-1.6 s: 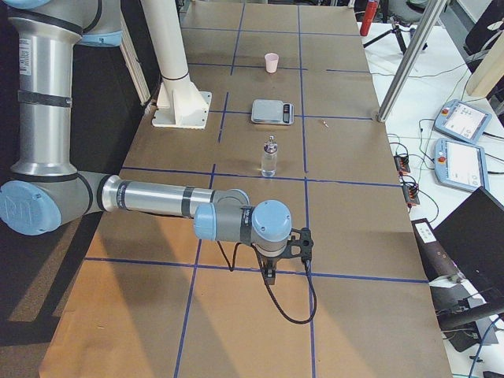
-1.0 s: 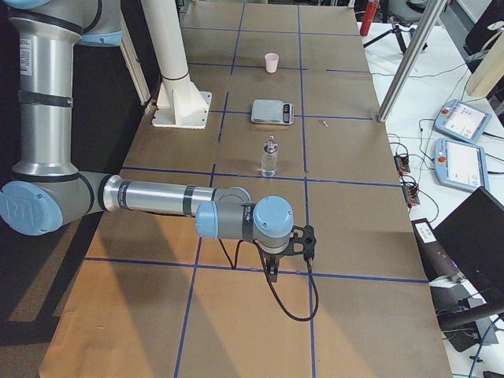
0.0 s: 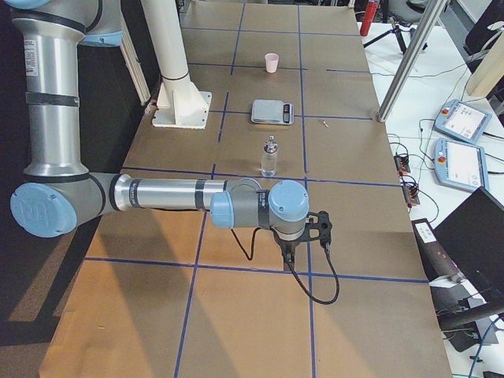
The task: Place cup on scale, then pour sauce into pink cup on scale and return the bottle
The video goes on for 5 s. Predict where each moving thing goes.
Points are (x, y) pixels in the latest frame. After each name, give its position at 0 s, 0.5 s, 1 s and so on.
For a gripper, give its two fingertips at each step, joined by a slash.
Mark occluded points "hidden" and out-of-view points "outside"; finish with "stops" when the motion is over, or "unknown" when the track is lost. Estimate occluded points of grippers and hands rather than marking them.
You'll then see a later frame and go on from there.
pink cup: (272, 62) (272, 62) (272, 62) (272, 62) (272, 62) (272, 64) (271, 72) (271, 80) (270, 87) (269, 93) (268, 99)
robot's left gripper: (298, 0)/(294, 5) (288, 21)/(287, 25) (275, 45)/(277, 52) (269, 53)/(272, 61) (266, 58)/(268, 65) (268, 61)/(268, 62) (275, 53)/(275, 53) (272, 71)/(272, 71) (263, 92)/(264, 92) (264, 98)/(264, 98) (262, 96)/(265, 100)
robot's right gripper: (287, 234)/(288, 263) (287, 233)/(288, 262) (288, 231)/(290, 260) (289, 230)/(291, 258) (288, 230)/(290, 258) (288, 230)/(290, 258) (289, 228)/(291, 256) (289, 226)/(291, 255) stops

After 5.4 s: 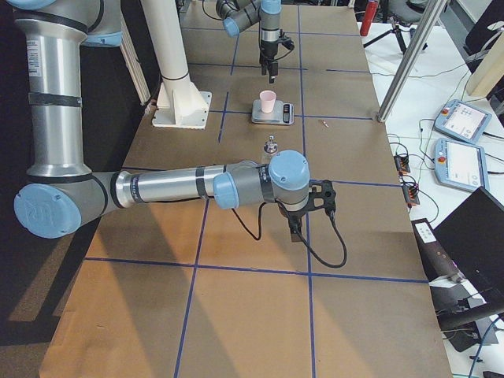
clear glass sauce bottle: (269, 158) (269, 158) (269, 158) (269, 158) (269, 158) (269, 158) (269, 158) (270, 158) (273, 157) (280, 138) (288, 118)
robot's left gripper: (264, 79)/(271, 87) (279, 55)/(286, 61) (292, 33)/(297, 39) (307, 4)/(307, 13) outside/(306, 5) outside/(306, 5) outside/(306, 5) outside/(306, 4) outside/(306, 3) outside/(306, 3) outside/(302, 3)
robot's right gripper: (293, 208)/(296, 236) (277, 158)/(276, 183) (259, 123)/(254, 143) (248, 128)/(243, 145) (252, 144)/(250, 159) (258, 152)/(260, 166) (264, 157)/(267, 170) (271, 158)/(273, 171) (275, 156)/(277, 168) (283, 150)/(285, 159) (294, 119)/(298, 126)

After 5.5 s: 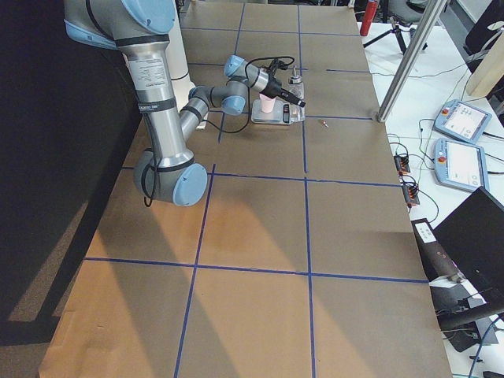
clear glass sauce bottle: (296, 98) (292, 101) (289, 105) (285, 108) (285, 103) (286, 98) (285, 100) (284, 103) (282, 104) (280, 102) (279, 96)
robot's right gripper: (297, 103)/(304, 106) (292, 110)/(298, 108) (287, 116)/(291, 110) (288, 114)/(292, 103) (290, 109)/(293, 95) (291, 105)/(294, 91) (290, 105)/(293, 91) (288, 109)/(291, 96) (286, 110)/(290, 101) (283, 104)/(287, 102) (281, 98)/(284, 103)

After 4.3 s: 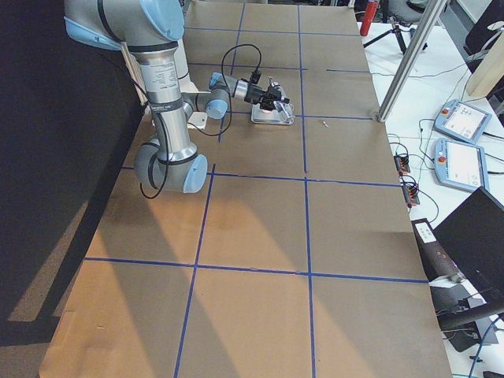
clear glass sauce bottle: (281, 104) (280, 99) (279, 102) (281, 124) (282, 146) (281, 155) (278, 160) (277, 162) stops
robot's right gripper: (284, 109)/(289, 103) (281, 98)/(285, 101) (283, 102)/(285, 110) (288, 129)/(287, 139) (287, 149)/(286, 160) (285, 156)/(283, 167) (282, 160)/(280, 171) (281, 164)/(279, 175) (280, 160)/(278, 175) (274, 157)/(271, 173) (251, 159)/(248, 174)

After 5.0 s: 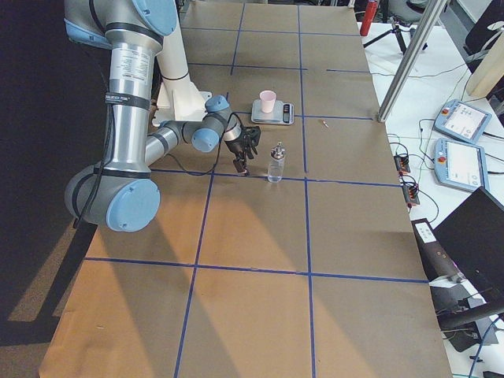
robot's left gripper: outside/(297, 4) outside/(296, 4) outside/(296, 4) outside/(296, 3) outside/(295, 4) outside/(288, 4) outside outside stops
robot's right gripper: (252, 160)/(249, 175) (238, 149)/(231, 164) (251, 142)/(244, 161) (267, 170)/(265, 193) (275, 217)/(281, 244) (278, 234)/(285, 261) (283, 234)/(290, 261) (283, 236)/(287, 263) (281, 239)/(285, 267) (284, 239)/(288, 267) (289, 243)/(292, 271)

